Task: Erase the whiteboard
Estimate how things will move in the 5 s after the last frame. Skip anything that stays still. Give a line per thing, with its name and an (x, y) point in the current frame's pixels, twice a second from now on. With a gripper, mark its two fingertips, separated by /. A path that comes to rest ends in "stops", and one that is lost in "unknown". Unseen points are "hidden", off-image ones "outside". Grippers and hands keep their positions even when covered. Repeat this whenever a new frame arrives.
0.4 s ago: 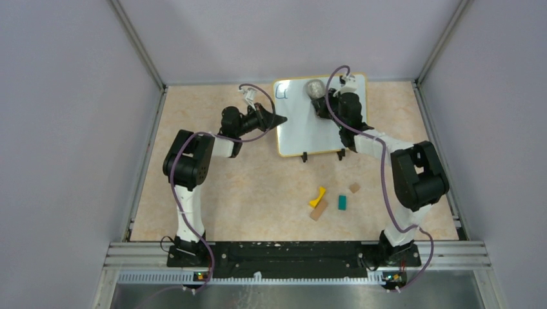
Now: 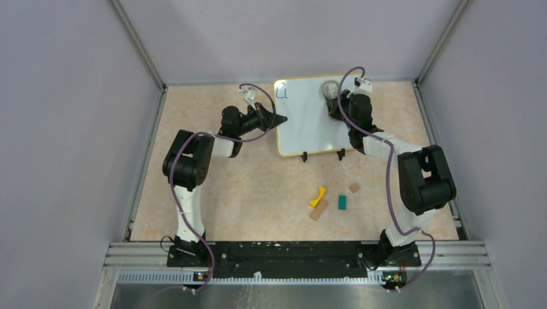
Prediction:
grey eraser sponge: (334, 99) (341, 94) (347, 90) (354, 87) (343, 84) (320, 83) (340, 83) (339, 84) (304, 87) (285, 96) (293, 102)
robot's right gripper: (329, 101)/(330, 102) (296, 95)/(296, 95) (313, 88)/(314, 88) (349, 87)/(349, 87) (343, 86)/(343, 86) (306, 83)/(307, 83) (336, 84)/(336, 84) (337, 84)/(337, 85) (275, 91)/(275, 91) (277, 99)/(277, 99) (292, 108)/(292, 108)

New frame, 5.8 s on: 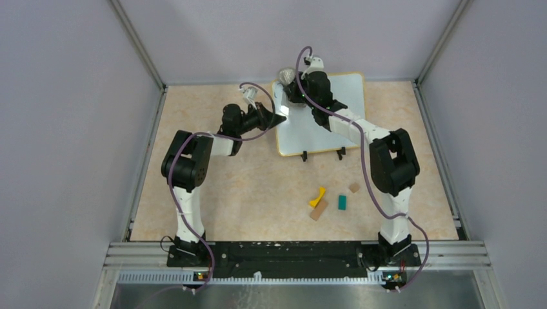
grey eraser sponge: (291, 88) (285, 84) (279, 87) (286, 100) (321, 98) (305, 96) (317, 113) (340, 127) (343, 142) (317, 163) (290, 202)
robot's left gripper: (283, 118)/(284, 118) (282, 118)/(284, 118) (281, 117)/(284, 118) (281, 117)/(284, 119) (281, 116)/(285, 118) (281, 116)/(284, 118) (279, 119)/(283, 121) (270, 121)/(278, 125) (265, 128)/(276, 134) (246, 139)/(262, 148) (197, 128)/(222, 137)
robot's right gripper: (286, 88)/(286, 88) (274, 85)/(275, 85) (272, 95)/(272, 94) (282, 106)/(283, 106) (322, 100)/(322, 100) (296, 97)/(297, 97) (318, 108)/(318, 108) (337, 128)/(337, 128) (342, 137)/(342, 137) (308, 163)/(309, 163) (276, 198)/(293, 191)

